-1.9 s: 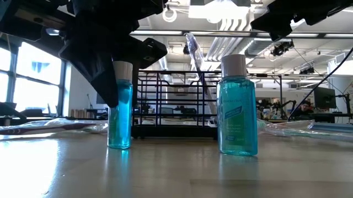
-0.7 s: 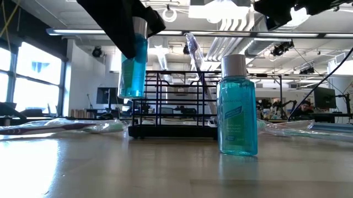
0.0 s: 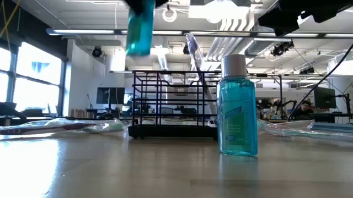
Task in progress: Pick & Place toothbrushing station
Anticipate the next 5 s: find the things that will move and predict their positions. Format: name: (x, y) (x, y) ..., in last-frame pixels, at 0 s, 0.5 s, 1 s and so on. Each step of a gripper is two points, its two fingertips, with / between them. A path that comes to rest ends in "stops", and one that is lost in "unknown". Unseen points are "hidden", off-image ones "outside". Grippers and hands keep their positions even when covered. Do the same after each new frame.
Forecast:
small blue mouthwash bottle: (141, 20) (172, 25) (182, 36) (185, 48) (186, 60) (178, 70) (176, 78) (178, 85) (176, 94) (181, 97) (184, 101)
robot's left gripper: (151, 25)/(145, 18) (180, 30)/(179, 26) (184, 35)/(184, 32) (188, 50)/(187, 47) (190, 65)/(189, 63) (186, 67)/(186, 66) (180, 82)/(180, 82) (178, 92)/(179, 92) (179, 96)/(180, 95) (183, 98)/(185, 97) (185, 109)/(186, 109)
robot's right gripper: (279, 9)/(261, 23) (281, 19)/(264, 32) (281, 19)/(263, 32) (281, 19)/(263, 32) (282, 21)/(264, 33) (282, 21)/(264, 33) (282, 20)/(264, 33) (282, 21)/(264, 33) (282, 21)/(264, 34) stops

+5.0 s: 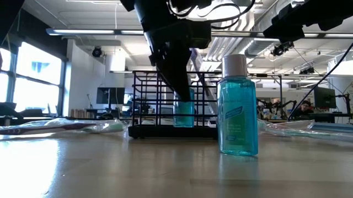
robot's left gripper: (185, 109)/(186, 109) (185, 110)/(186, 110) (186, 110)/(187, 110) (189, 108)/(190, 107) (189, 107)/(189, 107) (189, 106)/(189, 106) (193, 98)/(193, 98) (194, 97)/(195, 95) (193, 96)/(193, 94) (192, 89)/(193, 87) (193, 89)/(192, 87)

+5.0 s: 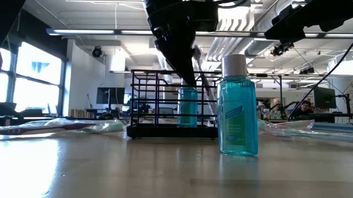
robot's left gripper: (193, 89)/(192, 87) (194, 82)/(194, 79) (188, 71)/(187, 66) (182, 66)/(181, 60) (165, 53)/(163, 45) (129, 51)/(124, 40) (138, 7)/outside (125, 4)/outside (122, 12)/outside (138, 32)/(131, 17) (128, 28)/(121, 11)
robot's right gripper: (284, 26)/(266, 38) (285, 30)/(267, 40) (286, 30)/(267, 41) (286, 30)/(267, 41) (296, 28)/(273, 41) (277, 60)/(267, 67) (293, 87)/(286, 96) (290, 101)/(285, 108) (282, 100)/(280, 108) (267, 117)/(268, 120) (266, 120)/(269, 124)

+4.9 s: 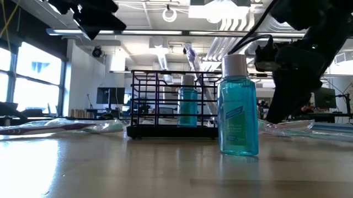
wrapped green and white toothbrush: (304, 132) (304, 132) (304, 133) (306, 132) (309, 121) (314, 79) hidden hidden hidden (329, 8) (316, 10)
robot's left gripper: (127, 27)/(119, 9) (132, 44)/(126, 29) (132, 40)/(126, 22) (133, 45)/(127, 28) (133, 49)/(127, 31) (147, 18)/outside outside outside outside outside outside
robot's right gripper: (266, 120)/(268, 124) (269, 128)/(273, 131) (266, 141)/(270, 141) (272, 142)/(272, 142) (282, 131)/(282, 131) (314, 62)/(313, 63) outside outside outside outside outside

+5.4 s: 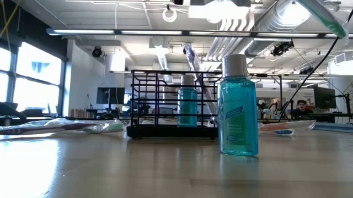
wrapped green and white toothbrush: (317, 10) (318, 10) (318, 10) (319, 10) (294, 12) (231, 16) (168, 20) (139, 29) (144, 39) (150, 64) (149, 83)
robot's left gripper: outside outside outside outside outside outside outside outside (146, 4)/(147, 1) (152, 25)/(154, 23) (161, 50)/(163, 49)

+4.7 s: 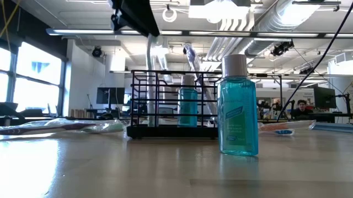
wrapped green and white toothbrush: (152, 78) (148, 87) (141, 80) stops
small blue mouthwash bottle: (237, 107) (237, 107) (237, 107) (237, 107) (237, 107) (237, 107) (237, 107) (237, 107) (235, 106) (229, 105) (218, 107)
robot's left gripper: (158, 39)/(159, 37) (154, 59)/(158, 54) (164, 41)/(170, 29) outside outside outside outside outside outside stops
robot's right gripper: outside outside outside outside outside outside (352, 3)/(313, 58) (281, 101)/(282, 111) (257, 114)/(260, 120) (222, 123)/(229, 125) (193, 123)/(204, 124)

